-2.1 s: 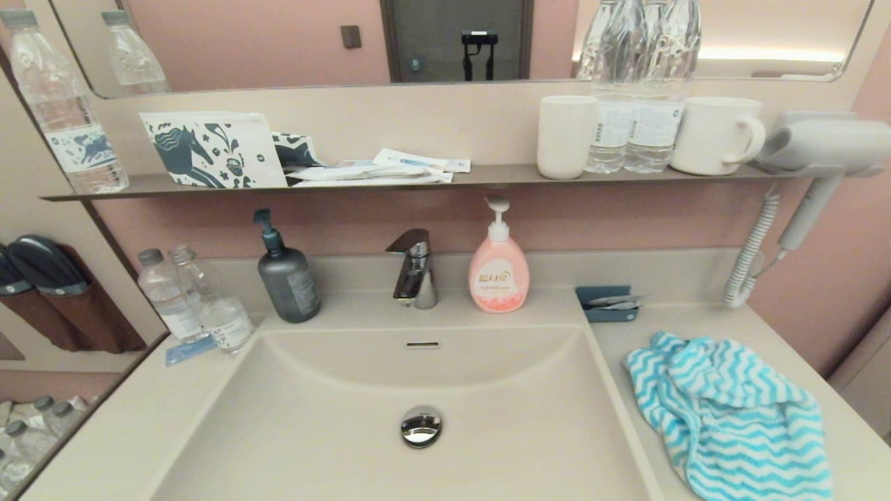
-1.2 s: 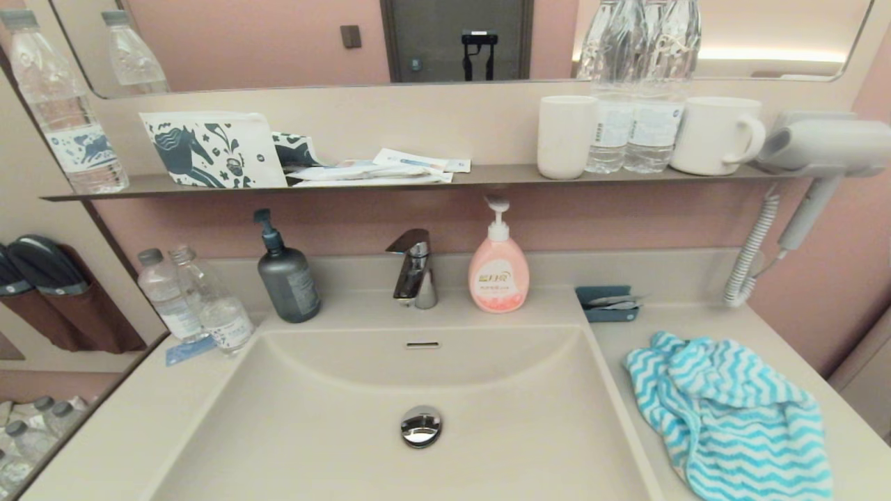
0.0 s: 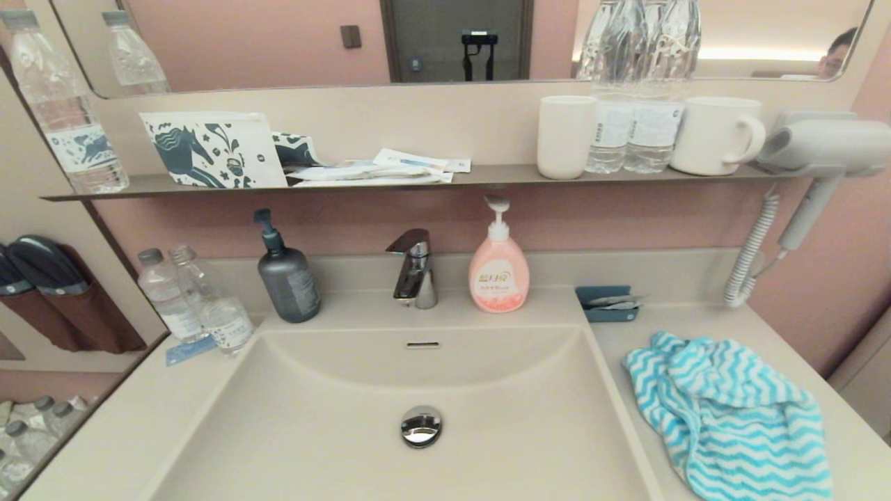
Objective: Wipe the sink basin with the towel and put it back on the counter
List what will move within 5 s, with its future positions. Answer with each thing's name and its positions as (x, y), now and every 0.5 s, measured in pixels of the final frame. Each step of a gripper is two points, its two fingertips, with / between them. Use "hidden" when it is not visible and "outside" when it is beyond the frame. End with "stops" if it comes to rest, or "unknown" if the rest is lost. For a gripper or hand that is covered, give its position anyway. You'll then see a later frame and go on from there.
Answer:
robot's left gripper: outside (54, 441)/(56, 441) (223, 317)/(225, 317) (344, 283)/(345, 283) (388, 274)/(389, 274) (384, 257)/(386, 257) (380, 249)/(381, 249) (387, 255)/(388, 255) (393, 248)/(395, 248) (395, 242)/(396, 242) (383, 244)/(384, 244)

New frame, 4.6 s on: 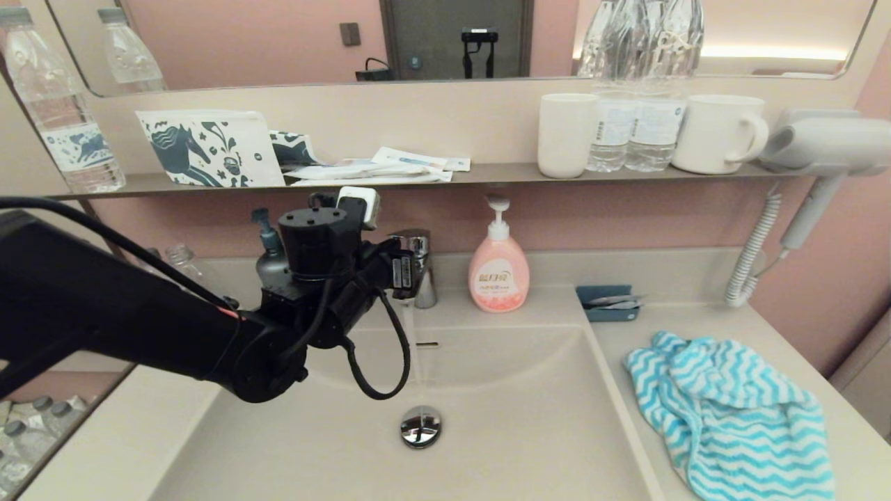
robot's left gripper: (396, 241)/(397, 241) (379, 239)/(380, 239) (384, 227)/(385, 227) (393, 222)/(394, 223) (398, 227)/(399, 227) (396, 239)/(397, 239) (376, 244)/(377, 244) (273, 261)/(275, 261) (85, 321)/(87, 321) outside outside

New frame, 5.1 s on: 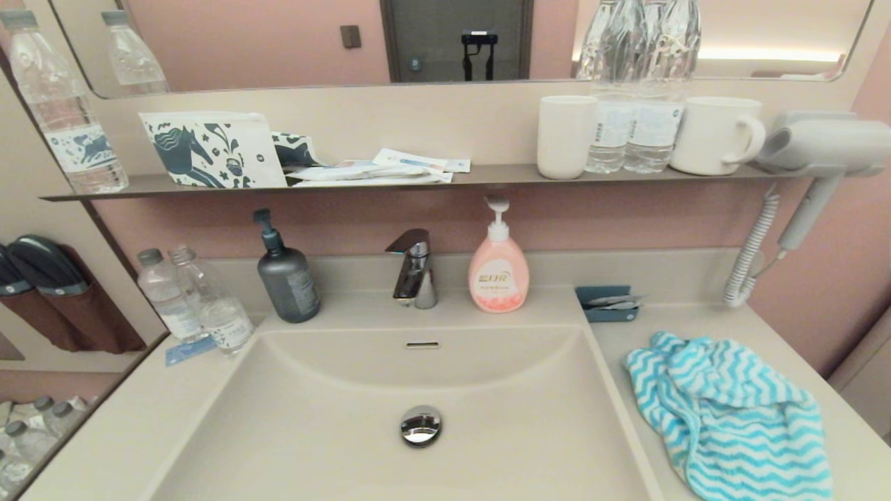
robot's right gripper: outside outside outside outside outside outside outside outside (883, 347)/(885, 347) (841, 387)/(843, 386) (846, 397)/(863, 380)

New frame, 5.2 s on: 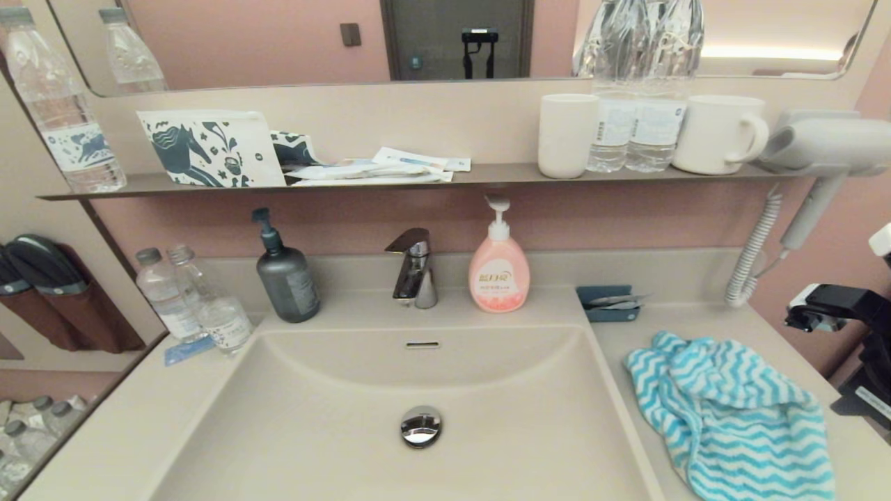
blue and white zigzag towel: (729, 417) (729, 417) (729, 417) (729, 418) (728, 420) (745, 415) (736, 391) (635, 345) (548, 347) (511, 419) (506, 454)
robot's right gripper: (827, 400)/(855, 371) (774, 415)/(810, 377) (758, 415)/(794, 374) (732, 425)/(766, 384) (730, 421)/(746, 402) (763, 410)/(765, 407) (765, 357)/(767, 355) (670, 301)/(673, 299) (544, 321)/(547, 318) (515, 397)/(518, 394) (517, 453)/(519, 449)

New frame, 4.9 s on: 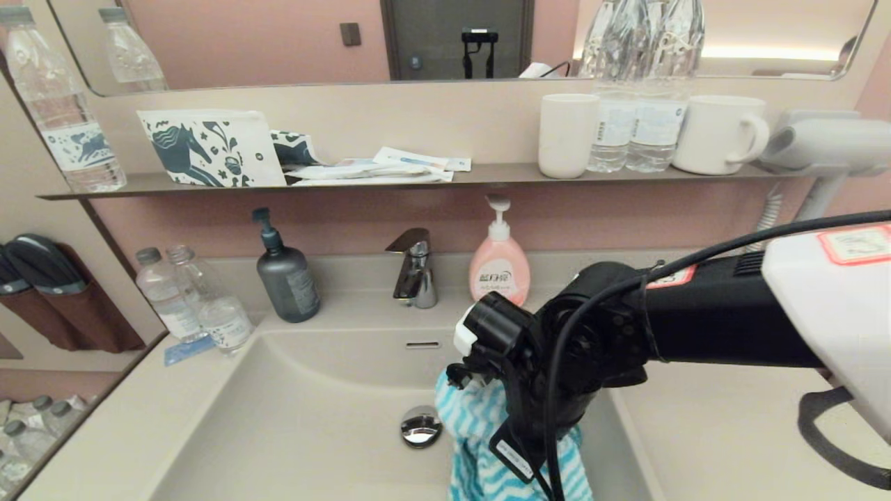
blue and white zigzag towel: (510, 452) (495, 460) (480, 467) (462, 472) (434, 464) (404, 453) (395, 445) (404, 442) (430, 445) (456, 448) (449, 452)
robot's right gripper: (517, 442)/(520, 438) (502, 476)/(504, 472) (481, 498)/(483, 494) (455, 496)/(457, 493) (431, 479)/(434, 476) (390, 458)/(393, 455) (415, 423)/(418, 421) (425, 410)/(427, 408) (425, 411)/(428, 408) (466, 419)/(468, 416) (472, 467)/(475, 463)

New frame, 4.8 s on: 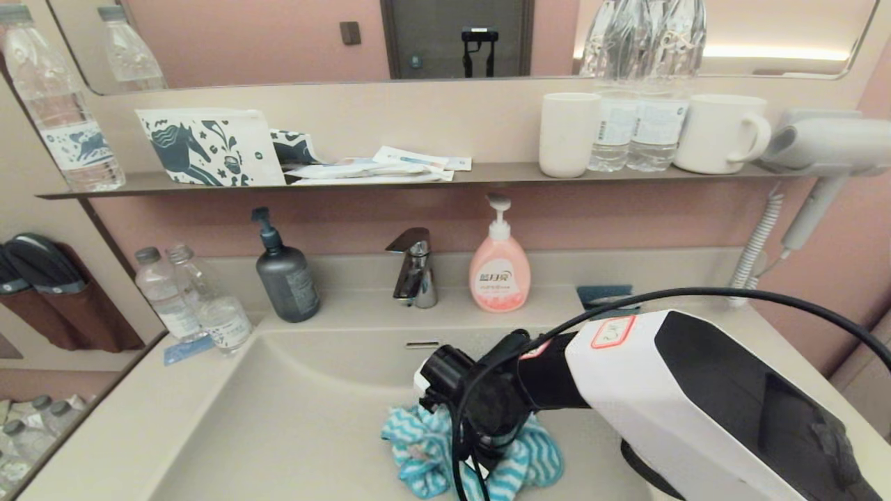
blue and white zigzag towel: (472, 449) (413, 455) (355, 461) (372, 443) (390, 425) (411, 413) (447, 424) (482, 436) (498, 449) (482, 466) (471, 479)
robot's right gripper: (490, 440)/(492, 437) (426, 480)/(429, 477) (362, 478)/(365, 474) (383, 431)/(386, 428) (413, 391)/(415, 388) (449, 375)/(452, 372) (500, 364)/(502, 361) (550, 382)/(552, 378) (526, 463)/(528, 458) outside (468, 498)/(471, 494)

